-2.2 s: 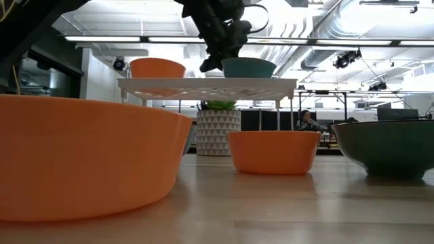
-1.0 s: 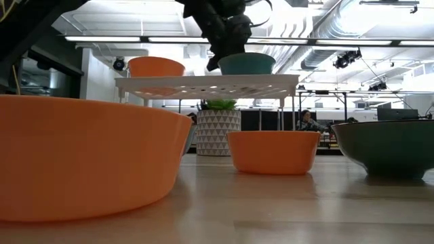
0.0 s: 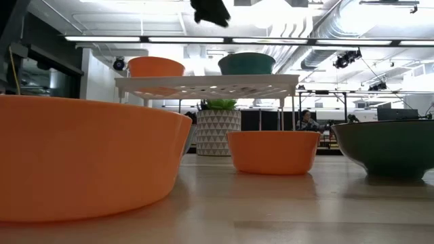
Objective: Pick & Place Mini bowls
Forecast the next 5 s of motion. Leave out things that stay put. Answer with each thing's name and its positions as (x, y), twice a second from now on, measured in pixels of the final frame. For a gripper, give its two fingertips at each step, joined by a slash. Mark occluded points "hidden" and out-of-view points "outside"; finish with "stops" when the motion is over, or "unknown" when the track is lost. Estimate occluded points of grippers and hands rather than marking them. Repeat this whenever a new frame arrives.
orange plastic bowl: (58, 157) (58, 157) (58, 157) (58, 157) (58, 157) (58, 157) (58, 157) (58, 157) (58, 157) (23, 129) (57, 5)
robot's left gripper: (228, 16)/(230, 9) outside outside outside (79, 34)/(64, 4) (60, 84)/(54, 67) (87, 105)/(90, 92) (80, 122)/(82, 114) (69, 165)/(66, 163) (48, 156)/(48, 156) (72, 23)/(72, 23)

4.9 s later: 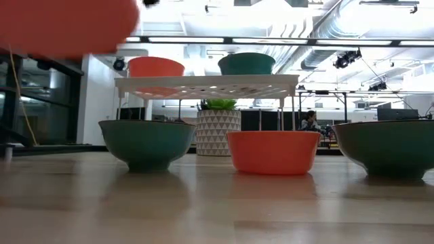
orange plastic bowl: (47, 7) (94, 0) (116, 23) (138, 45) (151, 43) (155, 41) (154, 42) (156, 45) (156, 53) (156, 65) (156, 65)
robot's left gripper: (71, 41)/(71, 41) outside (135, 23)/(135, 23) (147, 54)/(147, 54) (156, 52)/(156, 52) (151, 51)/(151, 51) (153, 58)/(153, 58) (153, 58)/(153, 58) (153, 59)/(154, 57) (155, 61)/(156, 57) (163, 50)/(165, 44)

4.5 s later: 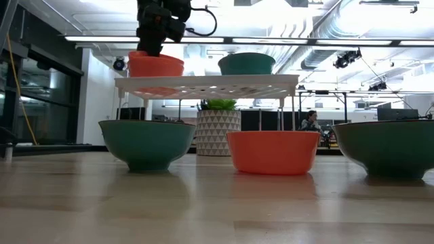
robot's left gripper: (155, 61)/(156, 57) (163, 50)/(165, 44) (163, 41)/(161, 35) (168, 45)/(162, 42) (171, 56)/(164, 53) (167, 55)/(167, 55) (168, 53)/(168, 53) (169, 52)/(168, 52) (169, 51)/(169, 51) (172, 56)/(172, 56) (175, 57)/(175, 57)

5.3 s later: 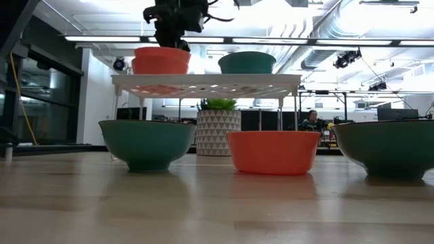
robot's left gripper: (175, 58)/(175, 58) (175, 63)/(174, 63) (176, 65)/(175, 64) (175, 64)/(169, 57) (174, 63)/(168, 56) (187, 40)/(183, 35) (185, 10)/(180, 4) outside outside outside outside
robot's right gripper: outside outside outside outside outside outside outside outside outside outside/(302, 18) (277, 38)/(269, 53)

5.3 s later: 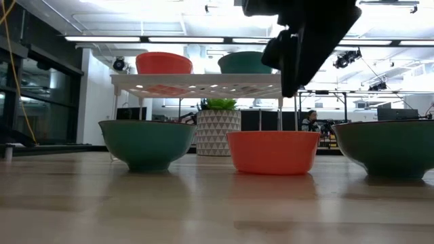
green ceramic bowl: (396, 148) (396, 148) (397, 148) (399, 148) (401, 147) (397, 142) (397, 148) (398, 146) (401, 136) (403, 103) (366, 61)
robot's right gripper: (296, 85)/(285, 95) (354, 109)/(353, 116) (358, 134)/(367, 140) (384, 159)/(389, 159) (400, 157)/(400, 157) (396, 145)/(395, 146) (387, 145)/(388, 146) (393, 143)/(393, 143) (397, 130)/(397, 130) (403, 91)/(403, 91) (363, 35)/(363, 35)

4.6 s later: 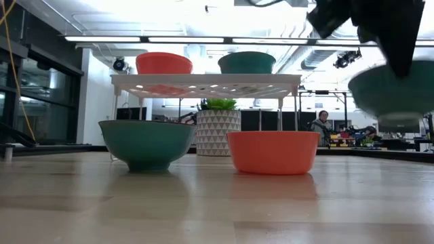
green ceramic bowl: (403, 92) (357, 53) (315, 28) (283, 24) (257, 23) (243, 36) (240, 42) (241, 46) (242, 50) stops
robot's right gripper: (402, 78)/(402, 78) (353, 30)/(353, 30) (309, 11)/(309, 11) (290, 13)/(290, 13) (275, 17)/(275, 17) (264, 37)/(264, 37) (262, 40)/(262, 40) (265, 44)/(265, 44) (264, 48)/(264, 48) stops

